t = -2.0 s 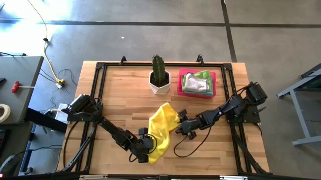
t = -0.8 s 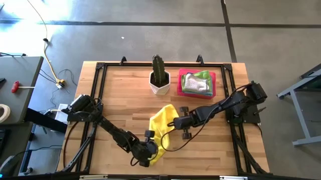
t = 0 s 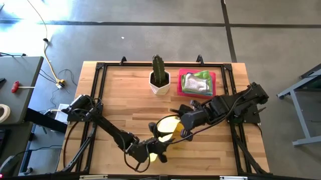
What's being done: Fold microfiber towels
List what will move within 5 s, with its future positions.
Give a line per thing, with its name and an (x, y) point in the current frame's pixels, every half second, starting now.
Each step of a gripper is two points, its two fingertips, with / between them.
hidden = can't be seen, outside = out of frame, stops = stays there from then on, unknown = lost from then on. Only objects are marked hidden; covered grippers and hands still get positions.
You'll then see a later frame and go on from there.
yellow microfiber towel: (167, 134) (170, 131) (172, 128) (173, 125) (173, 125) (173, 125) (172, 121) (170, 120) (167, 120) (166, 124) (163, 118)
robot's left gripper: (173, 134)/(175, 139) (168, 136)/(170, 141) (164, 139)/(166, 146) (170, 120)/(174, 127) (175, 107)/(180, 113) (168, 102)/(175, 107) (158, 114)/(162, 120) (146, 121)/(149, 127) (144, 124)/(145, 127) (138, 124)/(138, 125) (140, 112)/(140, 112)
robot's right gripper: (180, 123)/(180, 123) (184, 118)/(184, 118) (183, 106)/(183, 106) (182, 101)/(182, 101) (181, 105)/(181, 105) (179, 107)/(179, 107) (181, 107)/(181, 107) (181, 107)/(181, 107) (182, 106)/(182, 106) (187, 118)/(187, 118) (188, 107)/(188, 107)

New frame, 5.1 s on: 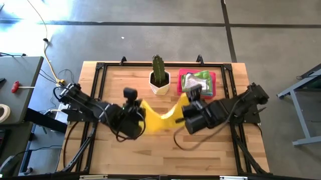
yellow microfiber towel: (162, 116) (163, 119) (162, 129) (160, 134) (158, 133) (158, 128) (157, 127) (157, 126) (156, 124) stops
robot's left gripper: (142, 102)/(142, 102) (142, 116)/(142, 116) (139, 145)/(139, 145) (133, 161)/(133, 161) (135, 142)/(135, 142) (134, 125)/(134, 125) (132, 122)/(132, 122) (134, 116)/(134, 116) (134, 113)/(134, 113) (131, 113)/(131, 117) (138, 115)/(137, 118)
robot's right gripper: (187, 96)/(187, 96) (188, 109)/(188, 109) (187, 138)/(187, 138) (187, 155)/(187, 155) (187, 137)/(187, 137) (182, 121)/(182, 121) (182, 118)/(182, 118) (181, 112)/(181, 112) (178, 110)/(178, 109) (185, 112)/(184, 107) (182, 122)/(182, 118)

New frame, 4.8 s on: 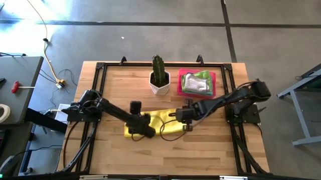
yellow microfiber towel: (156, 123) (156, 123) (158, 124) (159, 125) (159, 126) (162, 126) (169, 125) (178, 124) (173, 125) (170, 126) (168, 126)
robot's left gripper: (134, 110)/(133, 115) (136, 121)/(136, 123) (133, 126)/(133, 127) (135, 134)/(135, 135) (137, 134)/(137, 135) (137, 133)/(137, 134) (137, 133)/(137, 134) (137, 132)/(136, 133) stops
robot's right gripper: (181, 117)/(181, 112) (184, 119)/(186, 115) (182, 118)/(186, 115) (183, 119)/(188, 117) (180, 121)/(184, 119) (182, 119)/(182, 119) (192, 120)/(192, 120) (200, 114)/(200, 114) (183, 117)/(183, 117) (171, 119)/(171, 119) (166, 122)/(166, 122)

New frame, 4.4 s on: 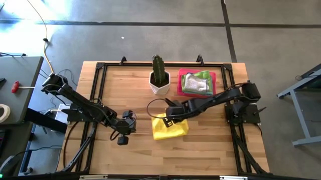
robot's left gripper: (136, 131)/(136, 132) (136, 130)/(136, 131) (136, 129)/(136, 130) (136, 128)/(136, 129) (141, 128)/(141, 129) (154, 129)/(154, 130) (152, 129)/(152, 130) (157, 138)/(157, 139) (158, 134)/(158, 135) (157, 133)/(156, 137) (157, 133)/(156, 137)
robot's right gripper: (172, 119)/(172, 119) (167, 121)/(167, 121) (163, 125)/(163, 125) (158, 128)/(161, 125) (172, 127)/(173, 123) (169, 131)/(170, 126) (168, 132)/(169, 128) (174, 117)/(174, 113) (176, 137)/(175, 132) (174, 144)/(172, 136) (170, 143)/(168, 136)

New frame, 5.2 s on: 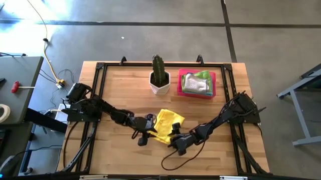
yellow microfiber towel: (168, 126) (169, 114) (171, 102) (173, 91) (177, 80) (178, 69) (179, 63) (181, 64) (201, 64) (203, 72) (197, 76)
robot's left gripper: (157, 133)/(156, 137) (157, 133)/(156, 137) (151, 131)/(150, 135) (148, 131)/(147, 135) (148, 130)/(147, 134) (147, 130)/(146, 134) (146, 130)/(145, 134) (146, 128)/(145, 132) stops
robot's right gripper: (170, 142)/(168, 134) (169, 138)/(169, 138) (169, 113)/(169, 113) (175, 87)/(175, 87) (181, 71)/(181, 71) (179, 61)/(179, 61) (181, 57)/(181, 57) (180, 59)/(180, 59) (204, 59)/(204, 59) (199, 75)/(199, 75) (188, 76)/(188, 76)

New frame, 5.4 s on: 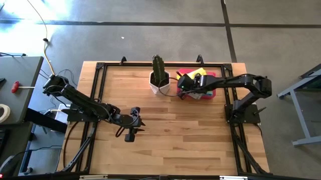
robot's left gripper: (145, 126)/(144, 130) (146, 122)/(146, 127) (139, 111)/(139, 115) (134, 106)/(134, 110) (133, 105)/(133, 109) (132, 104)/(132, 108) (132, 104)/(132, 108) (128, 99)/(128, 102) (117, 82)/(118, 85) (109, 70)/(110, 72) (97, 63)/(100, 64)
robot's right gripper: (185, 86)/(185, 85) (184, 86)/(188, 82) (190, 94)/(192, 89) (193, 105)/(194, 101) (194, 108)/(194, 103) (194, 107)/(195, 102) (195, 108)/(196, 104) (197, 107)/(198, 103) (202, 98)/(203, 94) (203, 90)/(205, 86) (208, 80)/(210, 78)

